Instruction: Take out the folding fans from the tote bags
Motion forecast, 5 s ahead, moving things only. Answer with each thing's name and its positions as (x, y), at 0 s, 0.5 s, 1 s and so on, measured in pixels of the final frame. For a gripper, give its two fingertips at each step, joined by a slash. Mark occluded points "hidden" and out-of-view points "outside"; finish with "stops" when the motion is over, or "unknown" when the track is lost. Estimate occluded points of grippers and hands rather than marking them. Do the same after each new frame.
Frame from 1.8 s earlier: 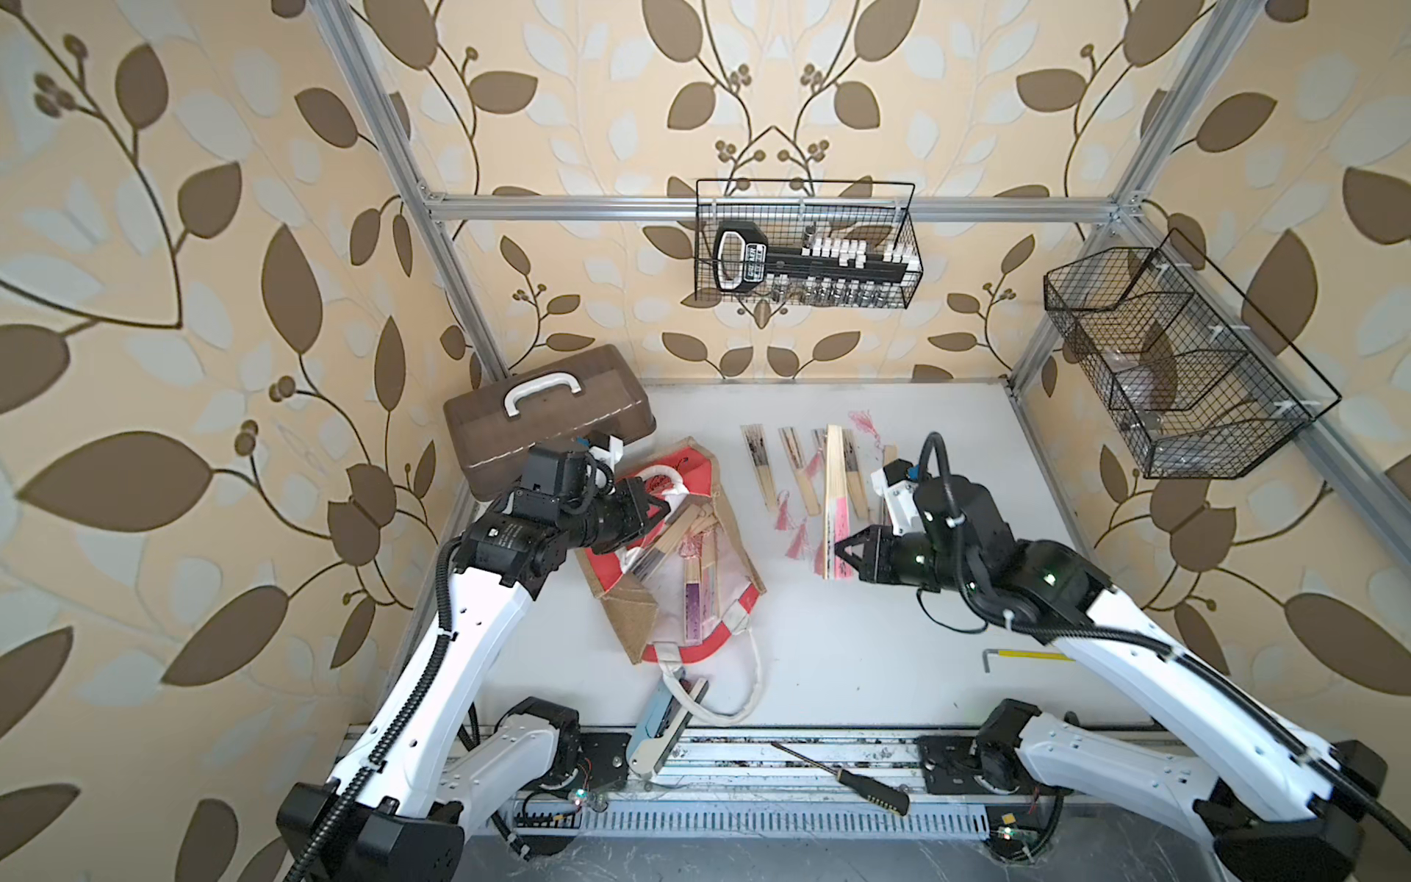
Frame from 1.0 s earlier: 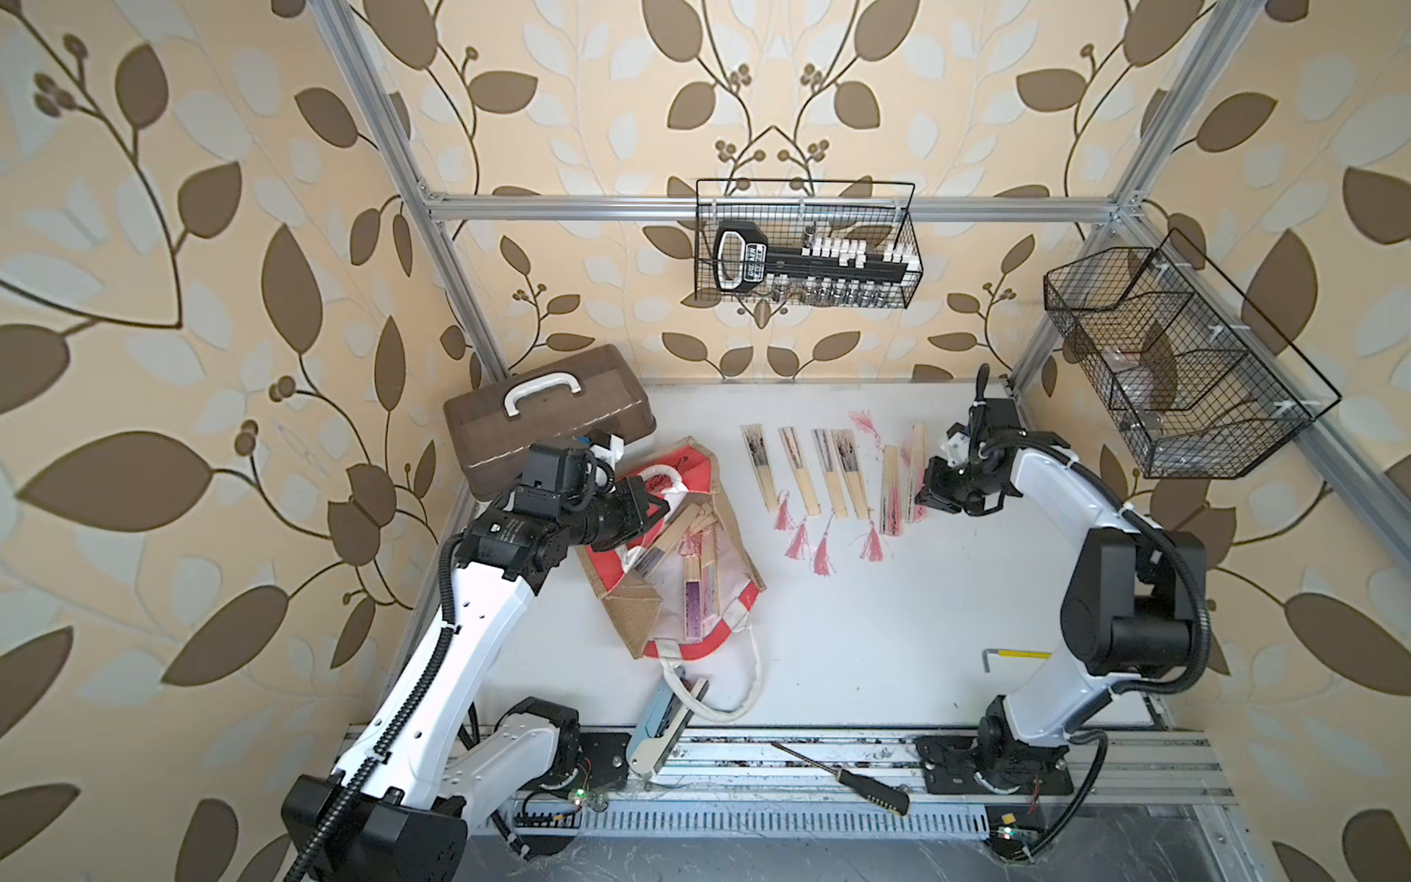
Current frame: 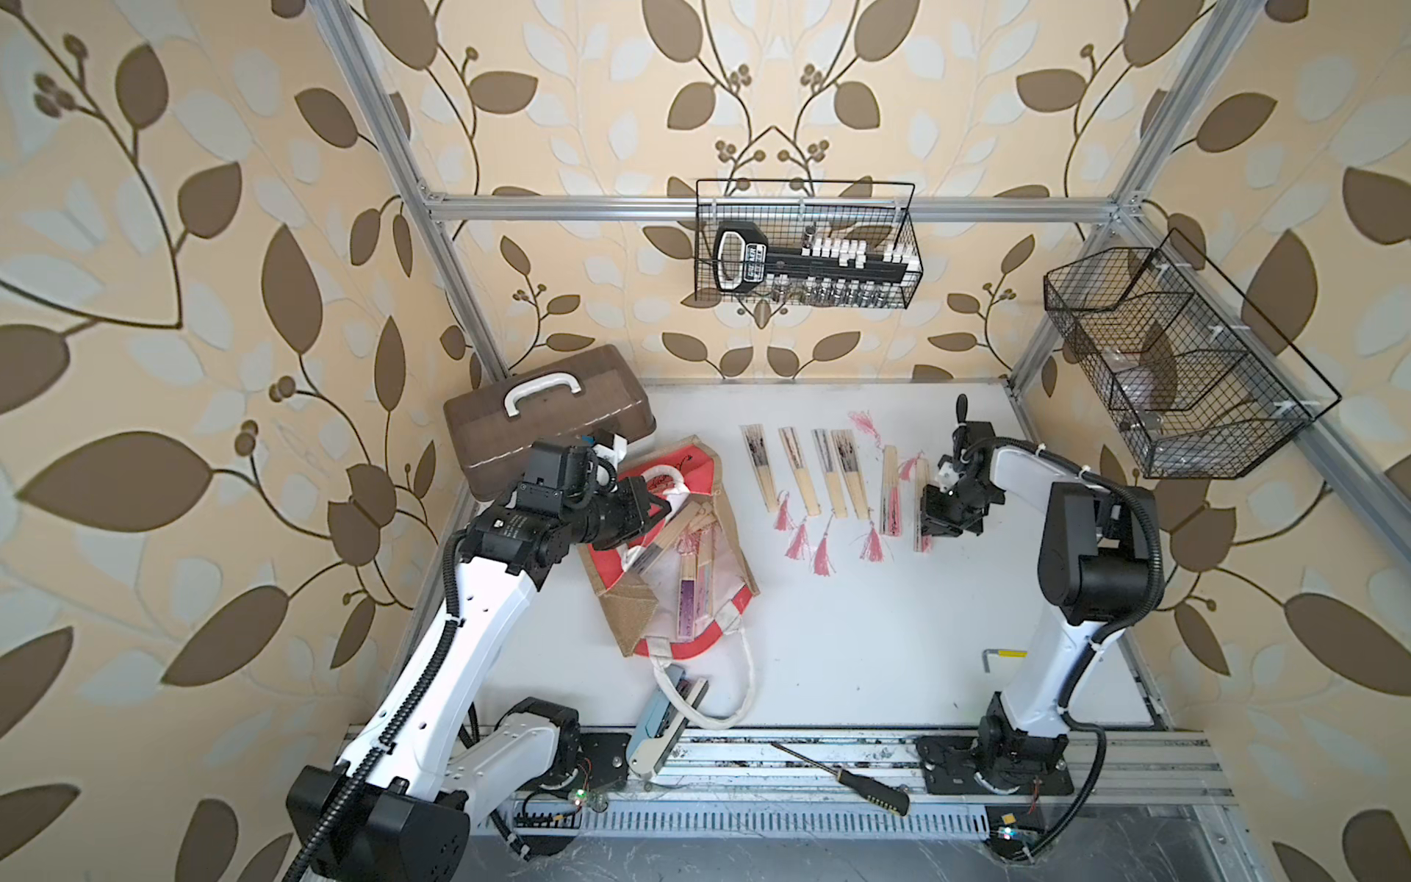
robot's right gripper: (922, 532)/(925, 533) (919, 521)/(936, 526) (869, 525)/(887, 528) (727, 609)/(744, 606) (662, 608)/(681, 604) (682, 602)/(704, 599) (690, 598)/(712, 596) (698, 603)/(720, 603) (696, 611)/(712, 613) (696, 598)/(709, 601) (697, 595)/(702, 596)

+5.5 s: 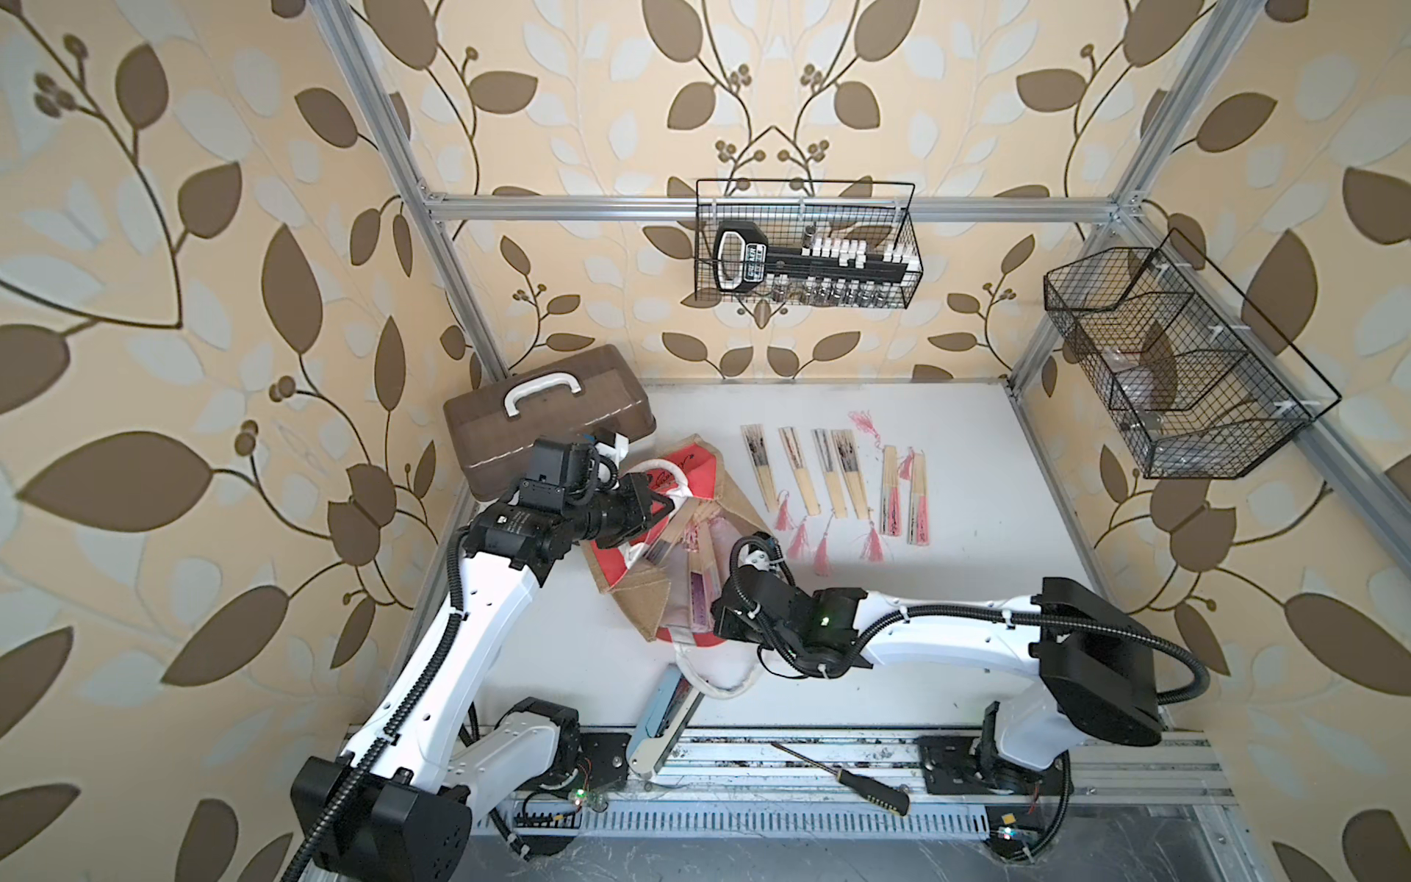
pink folding fan: (708, 567) (713, 565) (705, 551) (718, 576) (781, 666) (818, 605) (866, 507) (899, 456) (933, 439) (969, 450) (970, 476)
robot's right gripper: (713, 608)/(718, 609) (723, 602)/(728, 603) (710, 579)/(715, 580) (738, 622)/(744, 621) (822, 687)/(828, 684) (864, 611)/(869, 610) (901, 516)/(907, 518) (944, 441)/(949, 446) (962, 441)/(965, 447) (981, 433)/(984, 439) (986, 488)/(988, 493)

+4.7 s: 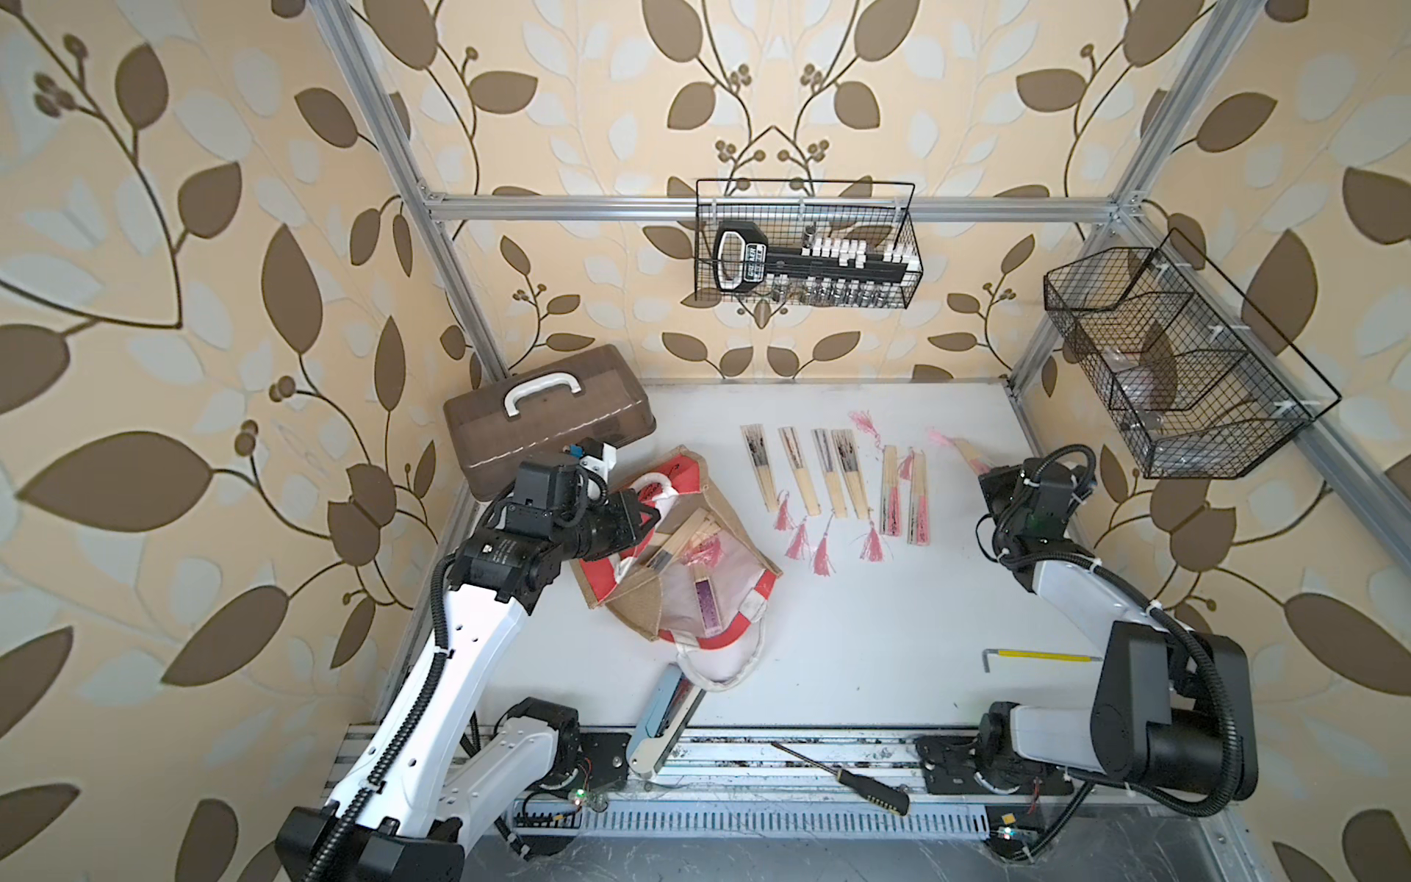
pink folding fan: (979, 465) (963, 486) (950, 503) stops
robot's right gripper: (995, 469)/(996, 475) (969, 499)/(971, 504) (963, 518)/(968, 531) (954, 522)/(964, 541) (951, 532)/(964, 557) (964, 533)/(980, 558) (878, 530)/(896, 536) (719, 615)/(741, 607) (688, 635)/(712, 627) stops

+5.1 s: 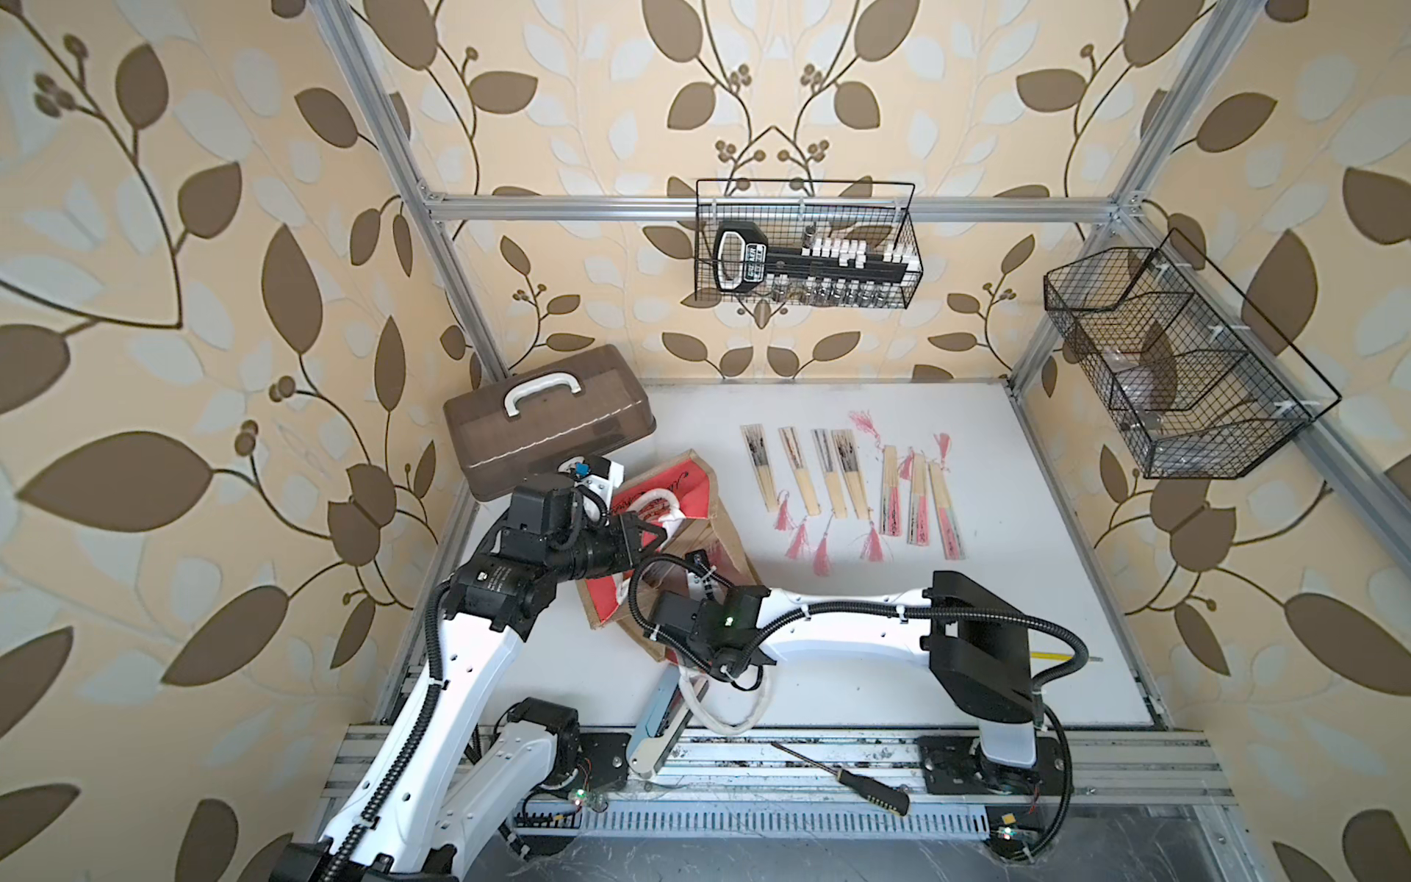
purple folding fan: hidden hidden hidden hidden hidden (750, 617) (816, 529) hidden hidden hidden (970, 498)
robot's right gripper: (696, 631)/(720, 624) (704, 628)/(719, 623) (704, 626)/(718, 622) (707, 635)/(720, 630) (723, 662)/(736, 654) (778, 676)/(789, 665) (835, 578)/(848, 574) (861, 481)/(874, 482) (911, 471)/(923, 472) (971, 476)/(983, 479) (960, 504)/(973, 504)

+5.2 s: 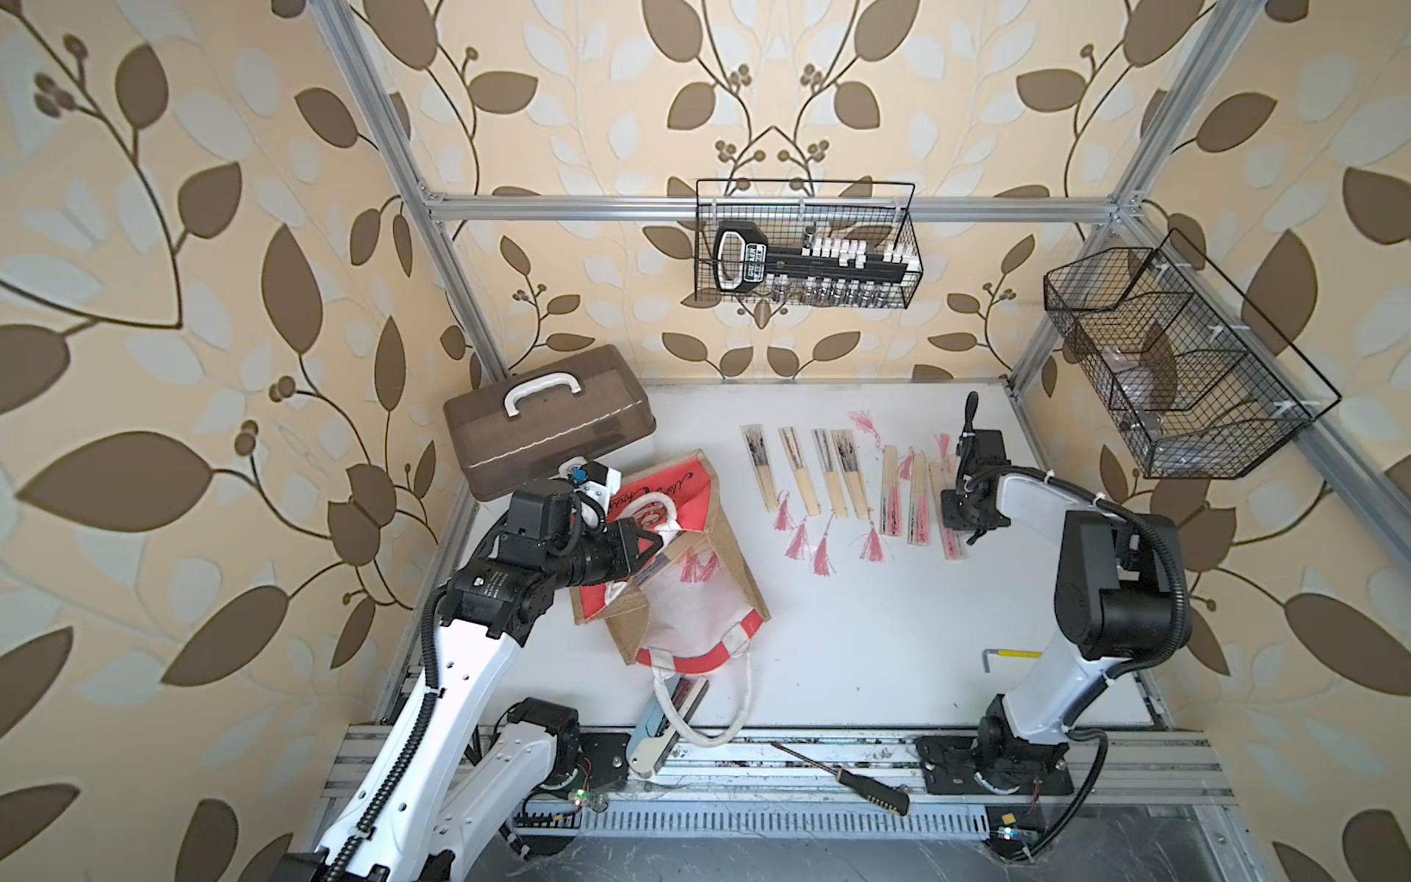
robot's right gripper: (959, 519)/(972, 519) (972, 529)/(989, 528) (973, 534)/(996, 534) (935, 494)/(960, 495) (813, 560)/(833, 546) (731, 631)/(749, 607) (683, 634)/(698, 613) (669, 604)/(688, 592) (686, 581)/(711, 580) (648, 593)/(670, 599) (639, 582)/(655, 592)

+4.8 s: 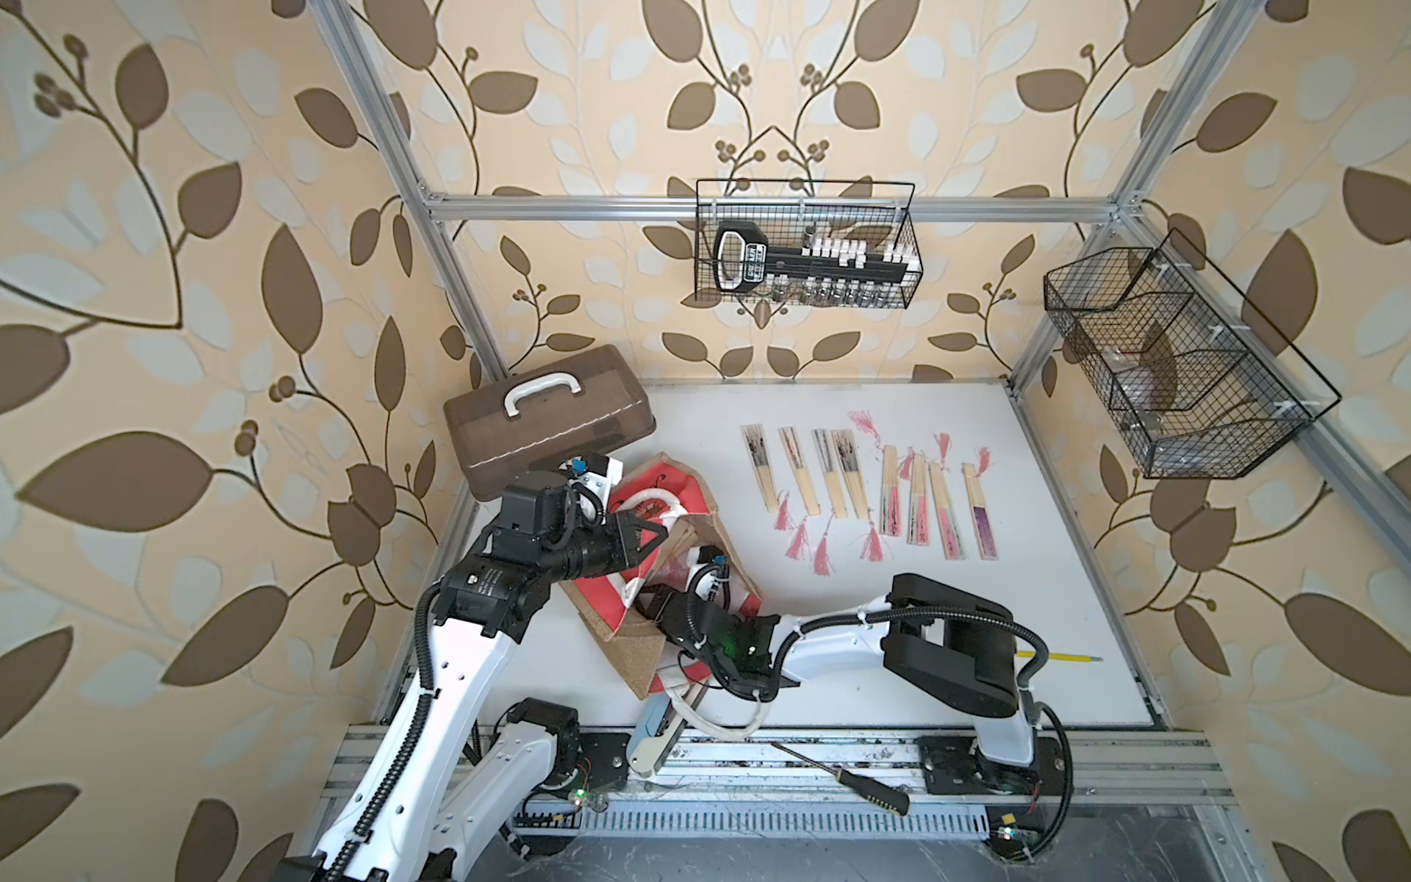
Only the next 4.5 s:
grey folding fan: (657, 564) (659, 567) (659, 567) (659, 567) (657, 567) (659, 568) (669, 572) (677, 571) (683, 570) (694, 578)
robot's right gripper: (636, 591)/(654, 600) (636, 578)/(650, 588) (633, 582)/(643, 590) (633, 586)/(636, 588) (628, 583)/(631, 585) (642, 581)/(645, 582) (661, 589)/(665, 590) (666, 598)/(670, 598) (680, 600)/(684, 601) (699, 610)/(703, 610)

